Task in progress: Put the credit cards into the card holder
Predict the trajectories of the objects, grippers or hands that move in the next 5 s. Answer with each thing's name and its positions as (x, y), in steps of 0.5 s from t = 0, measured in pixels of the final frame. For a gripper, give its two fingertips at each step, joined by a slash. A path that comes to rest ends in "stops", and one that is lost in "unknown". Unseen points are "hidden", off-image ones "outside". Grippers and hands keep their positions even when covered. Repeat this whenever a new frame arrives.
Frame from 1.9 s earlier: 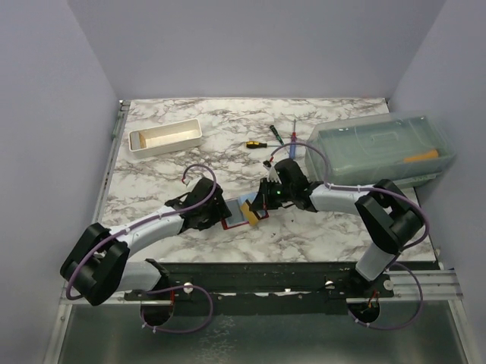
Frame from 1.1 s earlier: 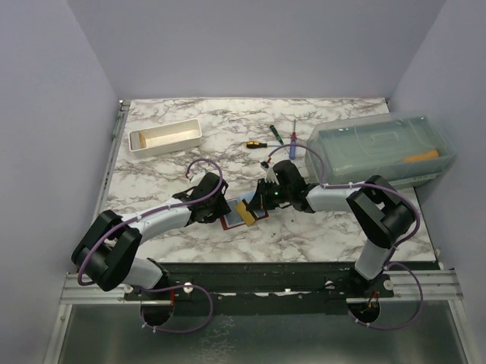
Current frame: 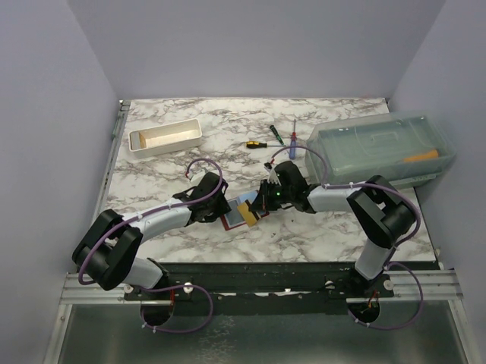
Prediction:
gold credit card: (248, 213) (245, 209) (243, 207) (243, 206) (244, 206) (244, 205) (243, 205) (243, 205) (246, 205) (248, 206) (250, 207)
robot's left gripper: (219, 214)/(229, 209) (219, 214)/(228, 210) (220, 213)/(228, 209) (220, 212)/(228, 208) (220, 212)/(228, 208) (220, 212)/(228, 208) (220, 213)/(227, 209) (220, 213)/(227, 209) (223, 213)/(234, 206) (228, 220)/(230, 218) (227, 223)/(227, 223)
robot's right gripper: (251, 208)/(251, 208) (247, 205)/(247, 205) (244, 204)/(244, 204) (244, 202)/(244, 202) (245, 201)/(245, 201) (245, 200)/(245, 200) (243, 200)/(243, 200) (245, 200)/(245, 200) (247, 199)/(247, 199) (250, 203)/(250, 203) (251, 201)/(251, 201)

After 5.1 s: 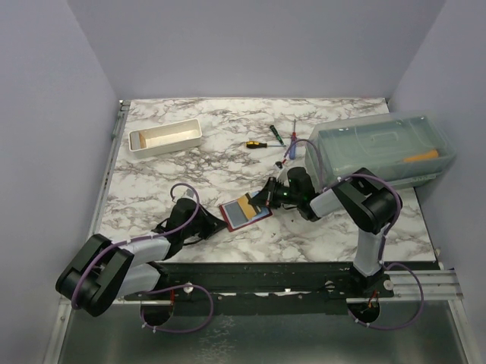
red card holder: (245, 212) (246, 212) (248, 212) (248, 214) (248, 215) (248, 217) (252, 217) (256, 218) stops
gold credit card: (249, 206) (248, 209) (248, 211) (246, 213) (244, 216) (242, 220) (244, 220) (247, 221) stops
robot's left gripper: (227, 223)/(227, 223) (227, 223)/(227, 223) (228, 223)/(228, 223) (228, 223)/(228, 223) (228, 223)/(228, 223) (227, 223)/(227, 223) (228, 223)/(228, 223) (234, 220)/(234, 220) (221, 221)/(223, 219) (162, 158)/(185, 144) (125, 138)/(148, 132)
robot's right gripper: (250, 201)/(250, 201) (250, 205)/(250, 205) (251, 206)/(251, 206) (245, 206)/(249, 207) (234, 211)/(245, 210) (236, 215)/(248, 214) (244, 214)/(259, 213) (234, 218)/(252, 214) (240, 210)/(260, 204) (254, 192)/(276, 186) (264, 187)/(285, 180)

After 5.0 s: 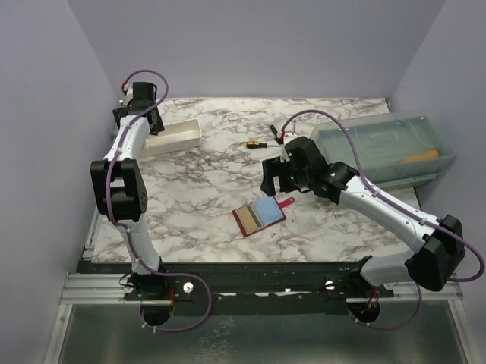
gold credit card: (142, 140) (142, 140) hidden hidden hidden hidden (236, 203) (249, 221) (250, 226) (252, 223) (254, 219)
white rectangular tray: (165, 138) (165, 138) (162, 138) (159, 138) (157, 138) stops
robot's left gripper: (127, 138)/(150, 131) (122, 137)/(141, 134) (123, 145)/(141, 144) (126, 140)/(135, 139) (133, 137)/(133, 137) (148, 121)/(148, 121) (229, 187)/(229, 187) (249, 220)/(249, 220) (248, 224)/(248, 224) (251, 222)/(251, 222) (252, 217)/(252, 217)
robot's right gripper: (263, 187)/(284, 180) (269, 189)/(289, 183) (266, 190)/(285, 185) (265, 191)/(284, 185) (265, 191)/(284, 185) (266, 198)/(284, 194) (271, 208)/(277, 207) (274, 212)/(278, 213) stops

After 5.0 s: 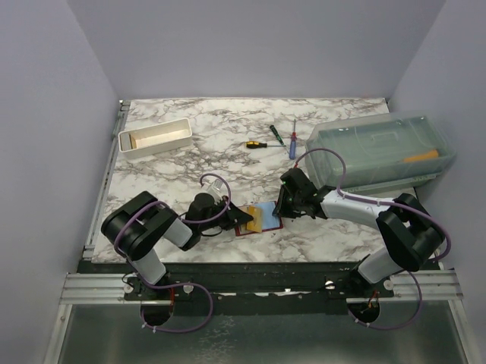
red card holder: (257, 218) (257, 218) (258, 219) (259, 220) (259, 221) (259, 221) (260, 224) (264, 226) (266, 226) (268, 227) (270, 227)
gold credit card: (245, 219) (245, 219) (246, 219) (247, 221) hidden hidden (249, 227) (253, 226) (254, 225) (256, 226) (258, 227)
gold credit card: (254, 219) (253, 217) (255, 217) (259, 219) (261, 220) (262, 222) (264, 224) (269, 224) (272, 224) (274, 225) (276, 226)
robot's left gripper: (252, 217)/(252, 217) (251, 215)/(251, 215) (253, 215)/(253, 215) (258, 218)/(258, 218) (256, 219)/(264, 214) (259, 218)/(271, 212) (255, 225)/(269, 218) (259, 227)/(274, 222) (257, 227)/(271, 222) (269, 228)/(281, 224) (267, 227)/(282, 225)
robot's right gripper: (274, 214)/(278, 215) (274, 214)/(278, 215) (274, 214)/(278, 215) (275, 216)/(278, 217) (275, 217)/(279, 218) (275, 217)/(279, 218) (275, 218)/(279, 219) (278, 222)/(283, 223) (283, 224)/(290, 226) (287, 230)/(289, 230) (292, 229)/(297, 230)

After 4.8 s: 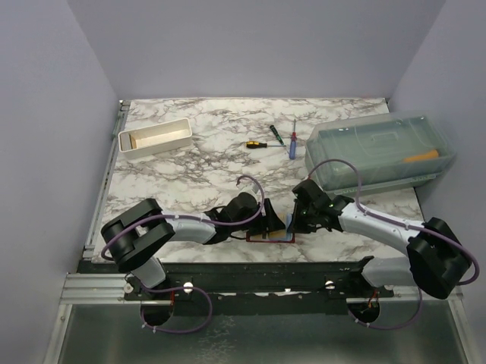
gold credit card: (276, 226) (276, 226) (277, 225) (271, 228) (264, 228) stops
robot's left gripper: (270, 229)/(285, 226) (272, 228)/(278, 227) (271, 229)/(273, 228) (263, 228)/(273, 226) (211, 183)/(228, 176) (146, 145)/(168, 136) (119, 135)/(141, 130) (116, 143)/(136, 139) (116, 150)/(135, 147) (117, 149)/(130, 147) (117, 147)/(129, 145)
robot's right gripper: (289, 229)/(291, 229) (288, 226)/(297, 228) (280, 221)/(290, 225) (272, 221)/(278, 223) (253, 217)/(262, 220) (264, 208)/(276, 208) (271, 206)/(283, 205) stops

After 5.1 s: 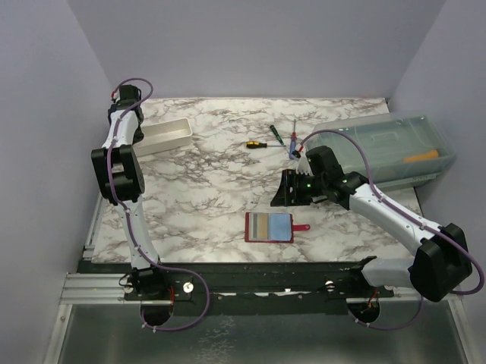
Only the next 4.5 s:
gold credit card: hidden hidden hidden hidden hidden hidden hidden (257, 147) (271, 163) (281, 191)
robot's left gripper: (117, 146)/(129, 144) (118, 147)/(129, 145) (121, 147)/(131, 145) (124, 148)/(133, 146) (132, 145)/(133, 145) (133, 143)/(133, 143) (132, 125)/(132, 125) (233, 134)/(233, 134) (269, 170)/(269, 170) (270, 185)/(273, 182)
robot's right gripper: (272, 203)/(283, 203) (272, 203)/(283, 203) (272, 203)/(283, 203) (272, 203)/(282, 203) (272, 204)/(283, 204) (272, 204)/(283, 204) (273, 204)/(284, 205) (268, 180)/(280, 181) (274, 169)/(278, 170) (282, 183)/(282, 183)

